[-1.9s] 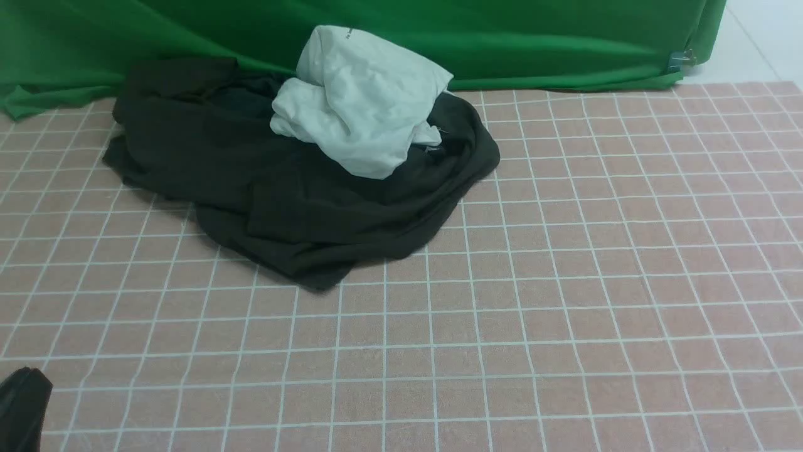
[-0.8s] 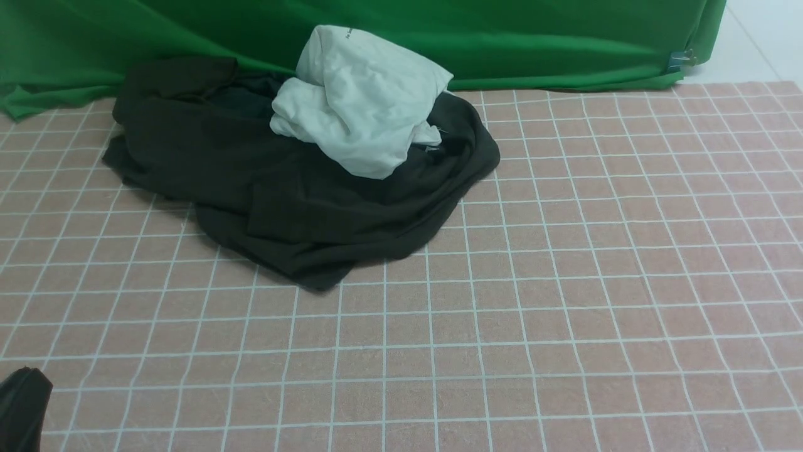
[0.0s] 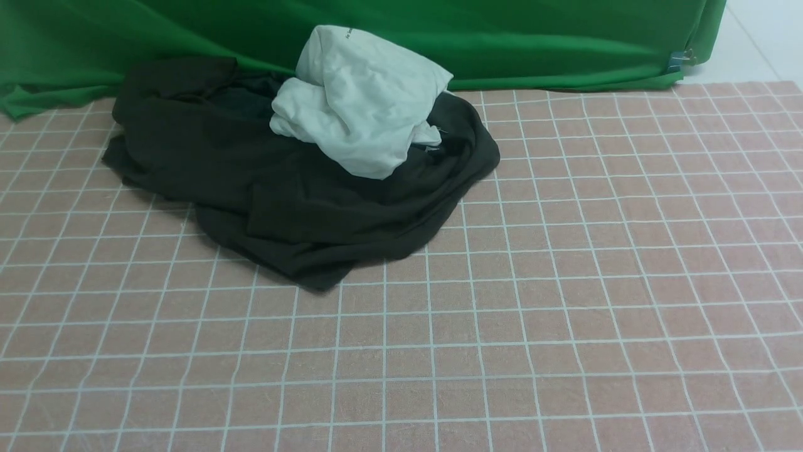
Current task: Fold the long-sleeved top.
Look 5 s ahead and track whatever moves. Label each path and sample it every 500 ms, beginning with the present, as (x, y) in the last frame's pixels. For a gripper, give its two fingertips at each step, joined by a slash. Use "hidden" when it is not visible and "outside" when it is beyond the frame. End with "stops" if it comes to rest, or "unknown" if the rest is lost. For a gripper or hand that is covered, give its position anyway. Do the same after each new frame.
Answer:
robot's left gripper: outside outside outside outside (106, 221)/(108, 221) (246, 329)/(248, 330) (254, 281)/(255, 282) (245, 241)/(290, 277) (267, 268)/(271, 271) (243, 249)/(245, 251) (71, 307)/(74, 309)
robot's right gripper: outside outside outside outside outside outside outside outside outside (664, 289)/(680, 281) (457, 125)/(474, 117)

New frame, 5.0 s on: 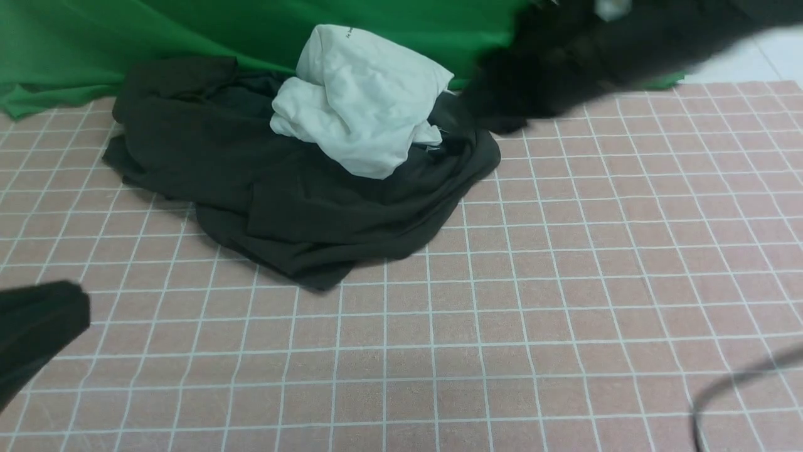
white shirt: (361, 100) (361, 100) (361, 100) (361, 100) (369, 96) (390, 84) (410, 71) (466, 86) (531, 107) (596, 128) (609, 132)
robot's left gripper: (71, 307)/(74, 309) (64, 318)/(67, 320) (56, 289)/(59, 291) (57, 290)/(60, 292) (57, 292)/(60, 294) (63, 311)/(66, 313) (63, 311)/(66, 313) (63, 307)/(66, 310) (65, 316)/(68, 318) (65, 316)/(68, 318) (62, 302)/(65, 305)
robot's right gripper: (457, 125)/(474, 117) (348, 144)/(398, 129) (365, 130)/(393, 120) (345, 115)/(405, 99) (368, 147)/(412, 136) (362, 150)/(367, 148) outside outside outside (561, 142)/(603, 107) (515, 165)/(547, 132)

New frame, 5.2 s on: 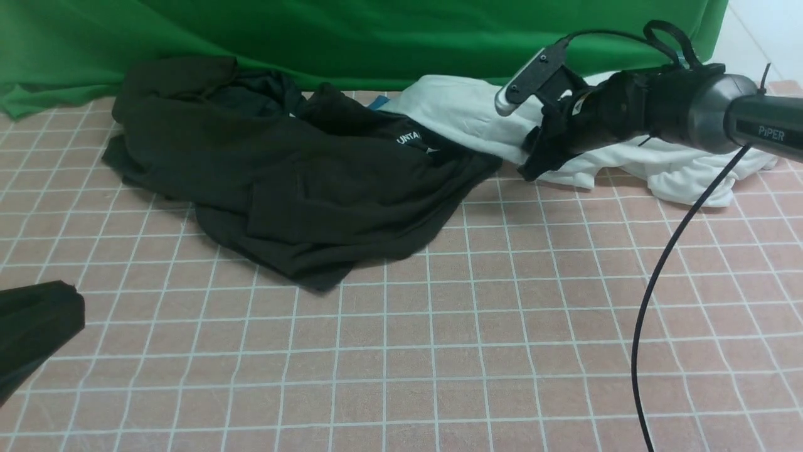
black long-sleeved top: (301, 173) (301, 173) (301, 173) (301, 173) (301, 173) (301, 173) (307, 148) (346, 133) (433, 163) (450, 211) (359, 272)
white shirt: (609, 132) (667, 100) (678, 101) (659, 121) (647, 129) stops
robot's left gripper: (63, 308)/(66, 310) (63, 308)/(66, 310) (56, 300)/(59, 302) (95, 322)/(98, 325) (89, 320)/(92, 322) (90, 317)/(92, 319) (90, 317)/(93, 319) (95, 312)/(97, 314) (138, 281)/(141, 283) (206, 277)/(208, 279) (94, 305)/(96, 308)
robot's right gripper: (532, 154)/(551, 137) (595, 6)/(599, 4) outside (631, 35)/(677, 15) (346, 212)/(364, 159) (365, 231)/(377, 196) (380, 180)/(382, 176) outside outside outside outside

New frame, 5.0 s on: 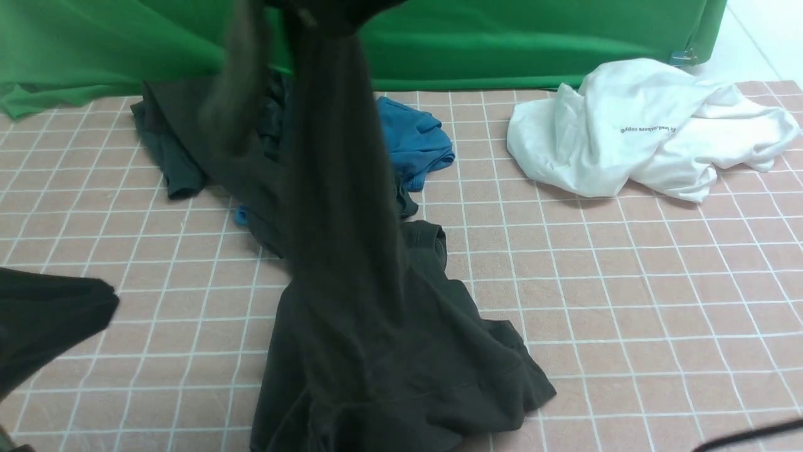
black long-sleeved top: (358, 270) (389, 296) (434, 305) (480, 313) (478, 312) (442, 296) (363, 223) (445, 288) (483, 299) stops
robot's left gripper: (99, 306)/(102, 308) (187, 356)/(189, 358) (341, 391)/(342, 393) outside (439, 425)/outside (345, 338)/(347, 344) outside (355, 123)/(359, 131) (325, 70)/(363, 102) (535, 382)/(545, 411) (487, 353)/(510, 403)

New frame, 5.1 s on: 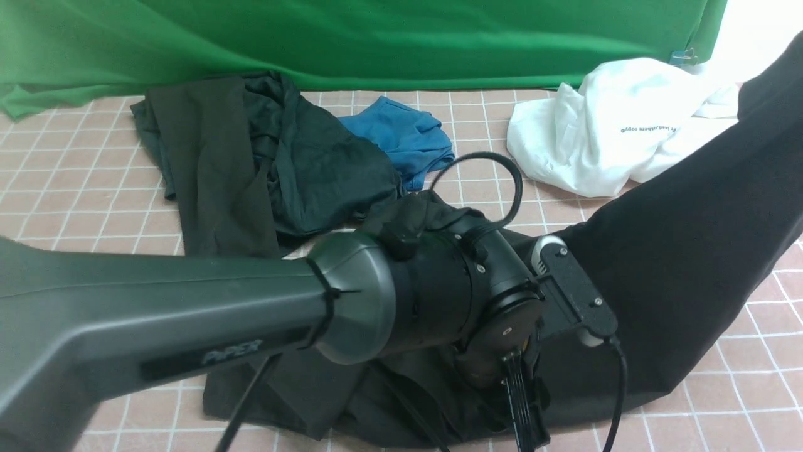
black long-sleeved top: (489, 299) (489, 299) (493, 304) (494, 305) (491, 302) (493, 301) (507, 310) (502, 320) (442, 265) (377, 206) (348, 137)
robot's left gripper: (487, 362)/(510, 407) (453, 388)/(456, 396) (482, 357)/(493, 384) (479, 344)/(512, 388) (450, 382)/(466, 408) (442, 311)/(444, 315) (509, 330)/(512, 334) (504, 327)/(524, 352) (413, 268)/(415, 272) (68, 20)/(73, 24) outside

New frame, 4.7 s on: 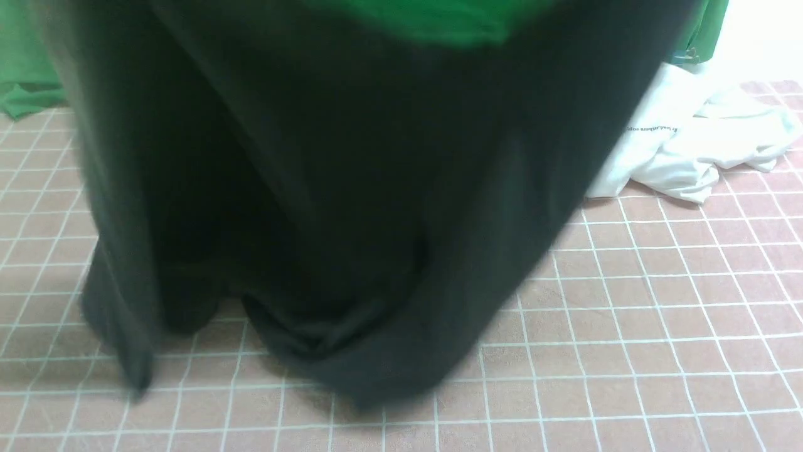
black long-sleeved top: (351, 182) (345, 107) (358, 320) (351, 320) (351, 320) (351, 320) (381, 280) (428, 143) (369, 112) (406, 147) (492, 96)
robot's left gripper: outside outside outside/(2, 431) outside outside outside outside outside outside outside outside
robot's right gripper: outside outside (772, 419)/(778, 417) (686, 398)/(730, 391) (535, 351)/(593, 332) (526, 354)/(579, 339) (544, 322)/(549, 320) outside outside outside outside

